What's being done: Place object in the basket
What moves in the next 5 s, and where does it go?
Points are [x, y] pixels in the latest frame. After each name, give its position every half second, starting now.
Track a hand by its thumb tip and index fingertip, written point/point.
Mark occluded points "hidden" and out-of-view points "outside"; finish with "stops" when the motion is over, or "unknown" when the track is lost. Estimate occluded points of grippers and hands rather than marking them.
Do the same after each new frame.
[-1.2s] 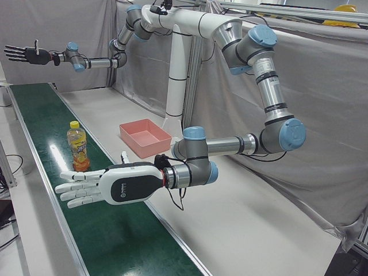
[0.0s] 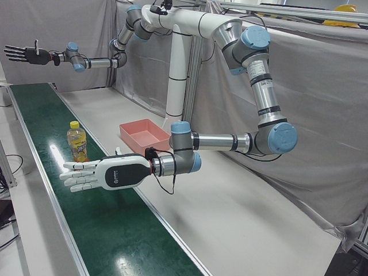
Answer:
orange drink bottle with yellow cap: [78, 148] [78, 148] [78, 148] [78, 148] [76, 147] [78, 140] [79, 134] [85, 127] [105, 118] [125, 109] [134, 112]
right robot hand: [117, 148]/[64, 165] [110, 141]/[57, 156] [108, 140]/[55, 154] [105, 139]/[54, 153] [97, 131]/[46, 141] [94, 125]/[55, 131] [92, 119]/[63, 121] [94, 112]/[75, 112] [113, 105]/[97, 105] [132, 98]/[119, 98] [139, 102]/[128, 102]

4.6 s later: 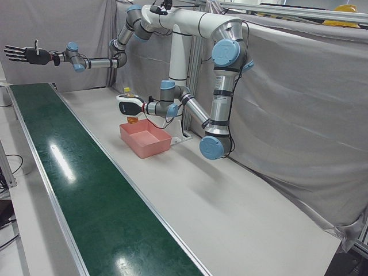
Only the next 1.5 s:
orange drink bottle with yellow cap: [130, 107] [135, 114] [140, 122] [144, 127]
right robot hand: [136, 97]/[125, 96] [140, 104]/[129, 104] [145, 111]/[133, 112] [148, 117]/[136, 118]

